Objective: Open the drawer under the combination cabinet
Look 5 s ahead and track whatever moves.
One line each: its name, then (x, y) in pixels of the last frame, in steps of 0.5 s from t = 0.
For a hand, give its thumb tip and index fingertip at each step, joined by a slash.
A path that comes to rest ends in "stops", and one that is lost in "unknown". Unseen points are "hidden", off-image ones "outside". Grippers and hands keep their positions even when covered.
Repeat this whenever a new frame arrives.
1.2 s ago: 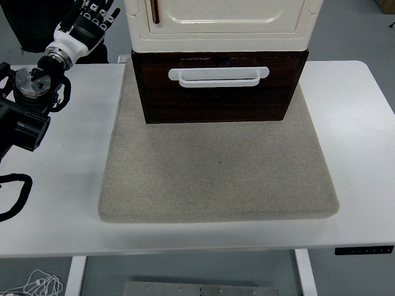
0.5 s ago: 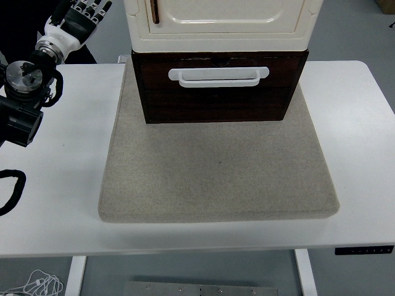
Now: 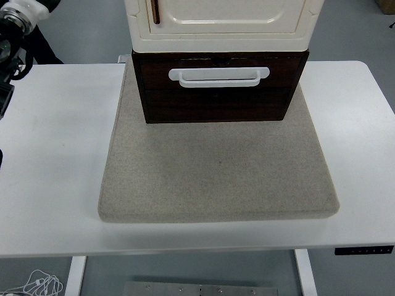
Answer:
left robot hand: outside outside outside outside (210, 87)/(257, 34) (196, 102)/(239, 56) (196, 112)/(229, 71) (210, 113)/(231, 71) (211, 108)/(226, 57) (214, 112)/(232, 69) (215, 116)/(232, 75)

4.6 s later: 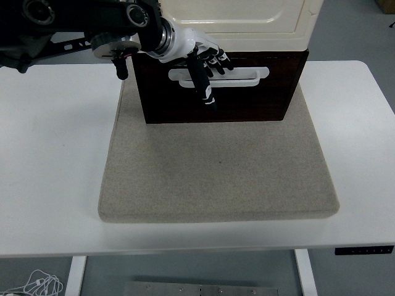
dark wooden drawer with white handle: (220, 74) (220, 74) (220, 75) (221, 77) (222, 81) (223, 84) (223, 88) stops
left robot hand: (214, 112)/(232, 69) (215, 117)/(232, 76) (217, 119)/(235, 79) (221, 124)/(241, 84) (223, 129)/(247, 90) (221, 135)/(251, 99) (220, 139)/(254, 104) (234, 123)/(273, 84) outside outside outside

